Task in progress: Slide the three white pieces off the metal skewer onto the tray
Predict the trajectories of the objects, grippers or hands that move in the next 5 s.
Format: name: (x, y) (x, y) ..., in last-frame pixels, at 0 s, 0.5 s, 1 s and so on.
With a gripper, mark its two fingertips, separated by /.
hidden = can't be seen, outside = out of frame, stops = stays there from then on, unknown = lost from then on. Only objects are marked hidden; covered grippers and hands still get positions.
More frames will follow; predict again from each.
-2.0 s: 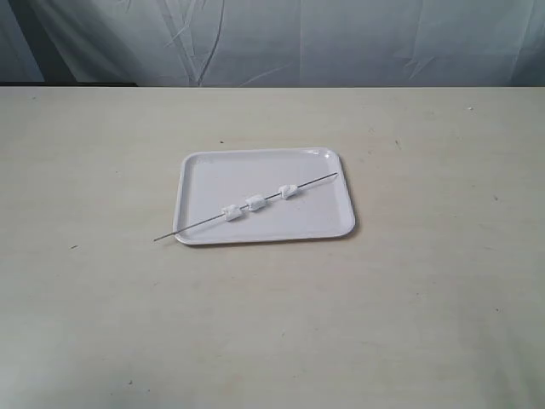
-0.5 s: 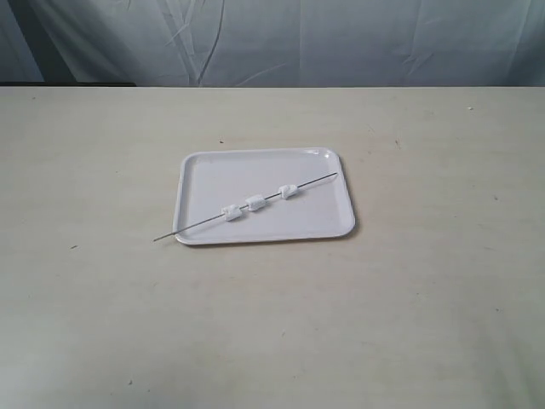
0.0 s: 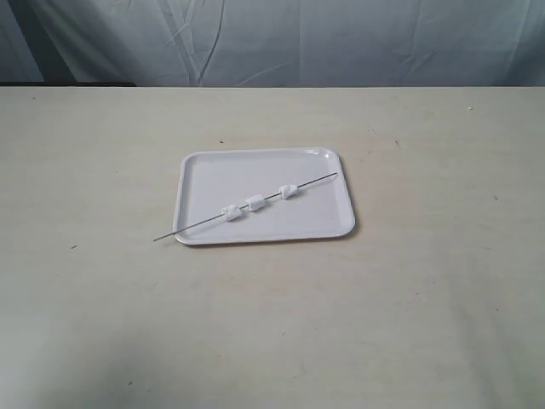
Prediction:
metal skewer: (246, 207) (246, 207) (246, 207) (246, 207) (246, 207) (246, 207) (245, 207) (244, 207) (245, 194) (247, 181) (217, 166)
white piece: (289, 191) (289, 191) (289, 191) (289, 191) (289, 191) (289, 191) (288, 191) (287, 191) (288, 172) (289, 153) (251, 102)
white piece: (255, 202) (255, 202) (255, 202) (255, 202) (255, 202) (255, 202) (255, 202) (254, 203) (257, 188) (260, 173) (234, 135)
white piece: (232, 212) (232, 212) (232, 212) (232, 212) (232, 212) (232, 212) (231, 212) (230, 213) (235, 200) (239, 187) (221, 160)
robot's left gripper: outside outside outside (79, 216)/(79, 216) (145, 210)/(153, 218) (170, 190)/(185, 207) (184, 213)/(198, 232) (188, 218)/(203, 237) (203, 229)/(204, 230) (219, 212)/(220, 212) (218, 196)/(219, 196)
robot's right gripper: outside outside outside outside (504, 289)/(504, 289) (495, 282)/(495, 282) (491, 277)/(491, 277) (490, 275)/(490, 275) (490, 269)/(490, 269) (478, 242)/(478, 242) (384, 185)/(384, 185)

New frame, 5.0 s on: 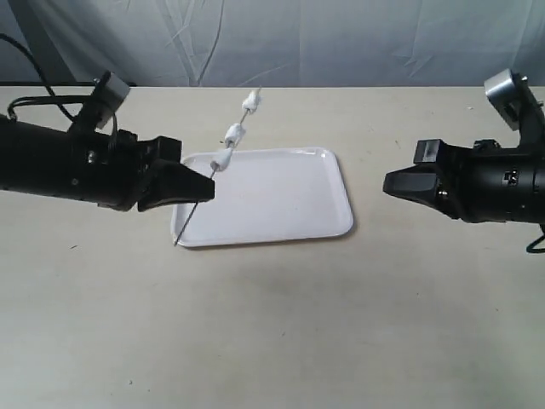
metal skewer: (217, 166) (225, 193) (232, 172) (234, 187) (239, 190) (238, 193) (234, 222) (234, 248) (232, 228) (229, 185) (233, 178)
white piece: (251, 102) (245, 146) (253, 124) (256, 142) (261, 141) (258, 141) (266, 146) (275, 148) (277, 161) (274, 177) (272, 183)
white piece: (234, 135) (232, 176) (239, 155) (242, 172) (247, 175) (246, 176) (244, 203) (242, 231) (239, 206) (234, 167) (236, 161)
white piece: (221, 160) (222, 199) (229, 178) (232, 194) (237, 198) (237, 199) (233, 228) (231, 257) (230, 232) (227, 191) (232, 184)
robot's left gripper: (218, 196)/(219, 196) (218, 225)/(219, 225) (225, 206)/(226, 206) (227, 223)/(228, 222) (232, 227)/(233, 226) (233, 228)/(234, 228) (230, 258)/(231, 258) (230, 316)/(231, 315) (227, 253)/(227, 252) (229, 205)/(230, 204) (232, 222)/(233, 222)
robot's right gripper: (384, 185)/(384, 185) (310, 155)/(310, 155) (271, 142)/(282, 153) (253, 139)/(264, 149) (255, 139)/(266, 150) (261, 144)/(262, 145) (269, 146)/(270, 147) (282, 148)/(283, 149) (280, 154)/(285, 157) (250, 145)/(260, 156) (234, 158)/(244, 168)

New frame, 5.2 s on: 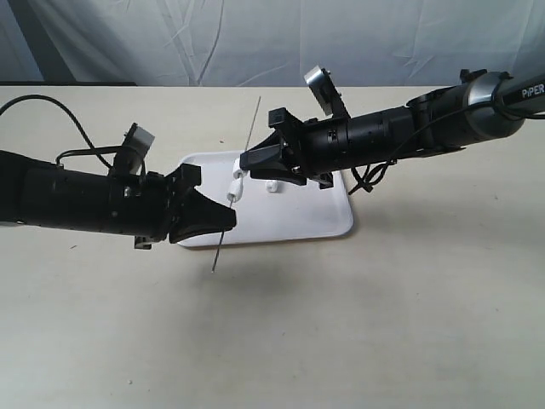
metal skewer: (236, 184) (234, 184) (232, 192) (224, 237) (215, 282) (201, 250) (205, 181) (208, 171) (207, 180) (207, 204) (197, 298)
white piece: (239, 168) (236, 169) (236, 168) (244, 157) (252, 147) (252, 159) (243, 183) (243, 183) hidden hidden (243, 183)
white piece: (235, 190) (234, 190) (231, 198) (222, 244) (213, 290) (199, 255) (204, 187) (207, 179) (206, 181) (209, 183) (219, 175)
robot's left gripper: (236, 220)/(237, 219) (236, 220)/(237, 219) (235, 220)/(236, 220) (227, 248)/(228, 248) (209, 320)/(210, 319) (196, 276)/(197, 276) (207, 231)/(208, 230) (210, 204)/(211, 203) (209, 205)/(210, 204) (209, 245)/(210, 244) (199, 407)/(200, 407)
robot's right gripper: (239, 161)/(250, 171) (234, 164)/(245, 174) (235, 170)/(238, 174) (242, 170)/(244, 172) (246, 153)/(248, 154) (248, 144)/(267, 154) (223, 151)/(241, 165) (205, 177)/(225, 190) (199, 183)/(209, 190) (209, 181)/(213, 184) (228, 153)/(232, 155)

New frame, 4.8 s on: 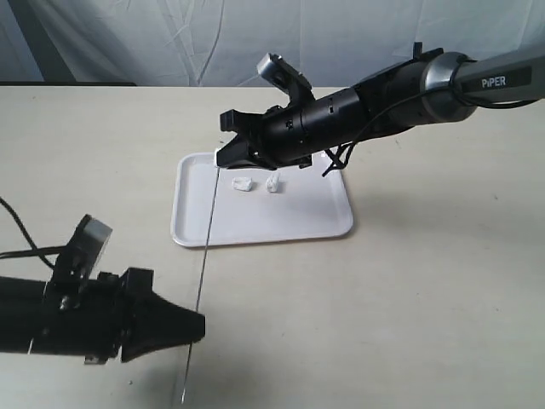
metal skewer: (201, 282) (192, 322) (142, 242) (150, 221) (159, 200) (187, 194) (210, 204) (219, 208) stops
white piece: (218, 158) (220, 202) (216, 202) (216, 202) (216, 202) (218, 202) (225, 201) stops
robot's left gripper: (209, 324)/(210, 323) outside (151, 311)/(152, 311) (83, 294)/(85, 294) (135, 260)/(136, 260) (192, 239)/(193, 238) (194, 237)/(205, 233) (158, 203)/(158, 203) (40, 152)/(40, 152) outside outside
robot's right gripper: (220, 158)/(224, 160) (215, 157)/(239, 165) (216, 133)/(239, 131) (362, 93)/(396, 75) (408, 126)/(446, 110) (436, 122)/(475, 101) (501, 193)/(543, 170) outside outside outside outside

